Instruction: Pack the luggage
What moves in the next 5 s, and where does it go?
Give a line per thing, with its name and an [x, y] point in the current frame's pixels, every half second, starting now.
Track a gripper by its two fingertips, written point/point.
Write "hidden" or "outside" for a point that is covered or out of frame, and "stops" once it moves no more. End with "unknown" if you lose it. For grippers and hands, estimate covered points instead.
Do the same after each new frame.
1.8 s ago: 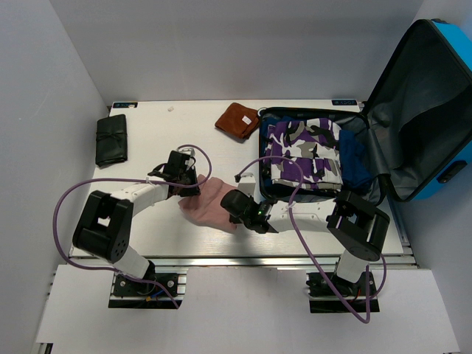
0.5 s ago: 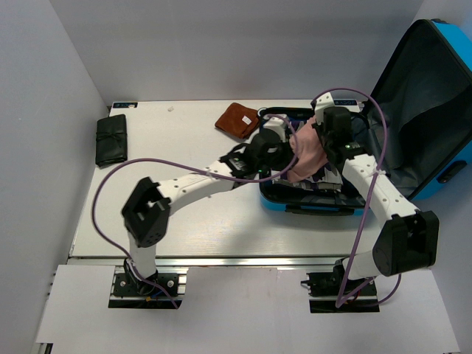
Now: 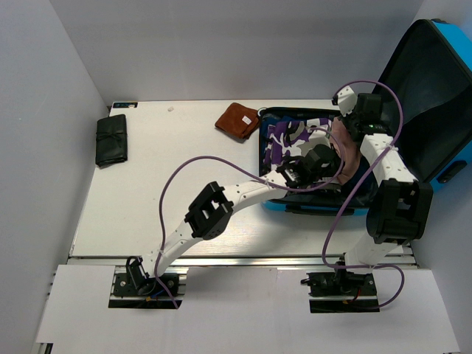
robot's left gripper: [343, 163]/[345, 163] [338, 168]/[360, 167] [295, 153]/[322, 154] [194, 191]/[220, 185] [177, 196]/[202, 187] [179, 196]/[203, 187] [173, 192]/[198, 183] [174, 188]/[199, 180] [178, 180]/[203, 172] stops
robot's right gripper: [358, 126]/[359, 125] [362, 120]/[363, 119] [353, 121]/[373, 107] [353, 141]/[380, 143] [352, 174]/[372, 183] [351, 173]/[355, 175] [369, 173]/[369, 173] [377, 177]/[377, 177] [359, 154]/[383, 162] [329, 156]/[353, 157] [334, 156]/[344, 157]

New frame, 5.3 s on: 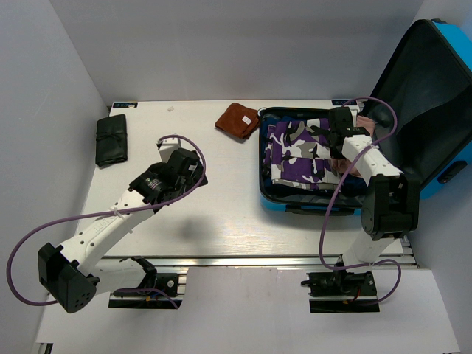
brown folded towel: [237, 121] [237, 121] [237, 121] [237, 121] [237, 121] [237, 121] [237, 121] [237, 122] [235, 134] [221, 198] [219, 200]
robot's left gripper: [175, 183]/[200, 175] [175, 182]/[200, 175] [178, 172]/[203, 165] [179, 157]/[203, 150] [177, 153]/[200, 146] [149, 141]/[169, 130] [192, 109]/[211, 105] [222, 118]/[241, 121] [216, 135]/[235, 137] [199, 204]/[221, 202] [188, 196]/[211, 190]
robot's right gripper: [346, 157]/[346, 157] [350, 167]/[352, 167] [337, 133]/[362, 135] [344, 139]/[366, 143] [342, 128]/[364, 133] [324, 111]/[349, 112] [289, 140]/[311, 137] [292, 144]/[315, 142] [292, 155]/[315, 153] [260, 185]/[280, 176] [234, 214]/[255, 210]

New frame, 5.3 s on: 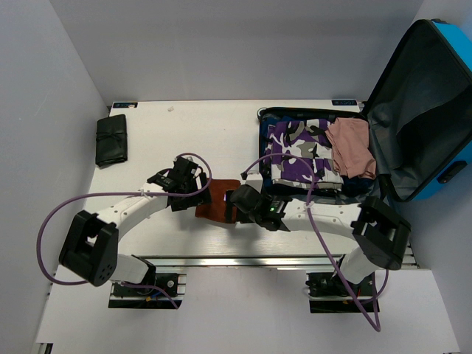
brown folded towel: [218, 201] [217, 201] [217, 198] [241, 181] [289, 168] [328, 178] [352, 185] [359, 187] stops
robot's left gripper: [187, 206]/[209, 201] [192, 204]/[212, 200] [208, 203]/[208, 203] [225, 171]/[225, 171] [282, 170]/[283, 170] [323, 181]/[324, 182] [347, 194]/[348, 194] [349, 196]/[350, 196] [335, 194]/[350, 198] [333, 177]/[354, 187] [237, 168]/[261, 173]
robot's right gripper: [226, 213]/[248, 212] [219, 207]/[241, 209] [222, 206]/[225, 206] [235, 176]/[238, 176] [293, 176]/[296, 176] [341, 187]/[344, 188] [366, 198]/[369, 199] [368, 198]/[371, 200] [362, 188]/[384, 198] [372, 164]/[399, 173] [345, 186]/[370, 191]

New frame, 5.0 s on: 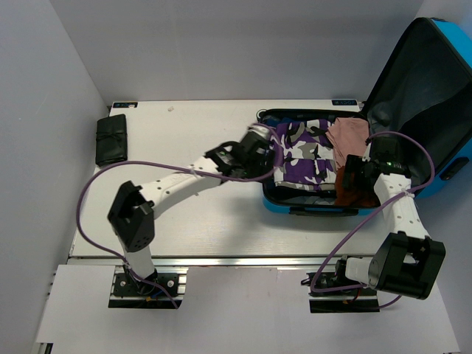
black leather pouch: [111, 140] [111, 140] [111, 140] [111, 140] [116, 145] [144, 161] [203, 186] [207, 199] stops
robot's left gripper: [244, 169]/[267, 175] [163, 147]/[187, 139] [127, 140]/[147, 130] [113, 144]/[130, 133] [114, 150]/[124, 143] [149, 161]/[149, 161] [204, 203]/[207, 203] [182, 209]/[204, 201] [171, 227]/[191, 213] [179, 228]/[196, 212] [180, 222]/[187, 214]
robot's right gripper: [346, 186]/[371, 190] [348, 188]/[372, 193] [344, 143]/[371, 144] [325, 154]/[348, 152] [320, 154]/[342, 152] [307, 159]/[329, 154] [283, 177]/[303, 168] [233, 194]/[251, 182] [210, 181]/[230, 172] [213, 182]/[228, 171] [211, 182]/[219, 176]

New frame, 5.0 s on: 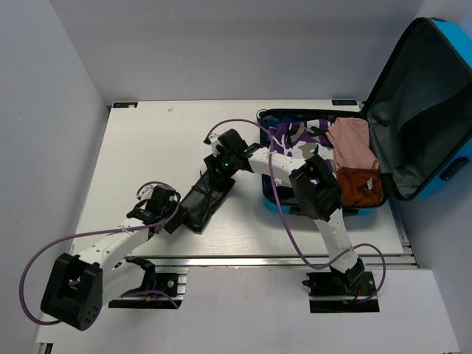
black leather pouch: [207, 201] [211, 186] [260, 159] [303, 177] [306, 188] [305, 187] [305, 187] [305, 187] [305, 187] [305, 187] hidden
blue hard-shell suitcase: [371, 133] [371, 133] [371, 133] [371, 133] [371, 133] [371, 133] [371, 133] [371, 133] [370, 133] [353, 133] [332, 148]
robot's left gripper: [180, 222]/[188, 213] [186, 200]/[186, 200] [236, 160]/[236, 160] [279, 173]/[279, 173] [275, 184]/[281, 186] [273, 175]/[296, 183] [250, 158]/[276, 160] [234, 172]/[258, 172] [242, 177]/[259, 177] [249, 187]/[262, 186] [250, 186]/[261, 186]
robot's right gripper: [210, 182]/[219, 176] [225, 163]/[225, 163] [294, 145]/[294, 145] [336, 181]/[336, 181] [327, 186]/[340, 190] [336, 152]/[363, 159] [398, 81]/[437, 83] [456, 84]/outside outside [403, 83]/[411, 79] [261, 141]/[279, 122]

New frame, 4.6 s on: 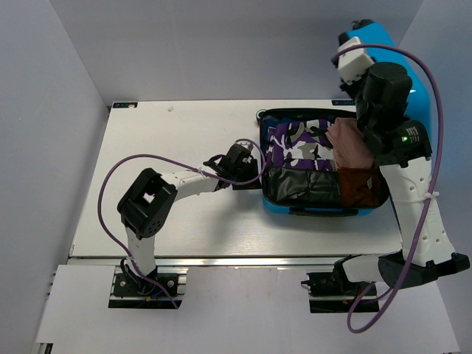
blue hard-shell suitcase: [350, 133] [328, 152] [327, 152] [327, 152] [327, 152] [312, 149] [278, 144] [255, 142] [255, 142] [256, 143] [251, 151]
robot's left gripper: [250, 187]/[262, 186] [244, 188]/[256, 188] [217, 179]/[239, 175] [222, 159]/[243, 156] [232, 160]/[252, 158] [234, 152]/[253, 148] [181, 139]/[201, 132] [140, 170]/[161, 156] [162, 206]/[182, 193] [168, 183]/[187, 173] [164, 153]/[182, 143]
robot's right gripper: [368, 83]/[378, 78] [260, 139]/[278, 119] [342, 105]/[374, 107] [398, 144]/[426, 152] [392, 147]/[415, 159] [361, 147]/[382, 156] [297, 156]/[317, 157] [312, 131]/[334, 137] [328, 80]/[348, 85] [316, 108]/[334, 106] [312, 153]/[333, 151]

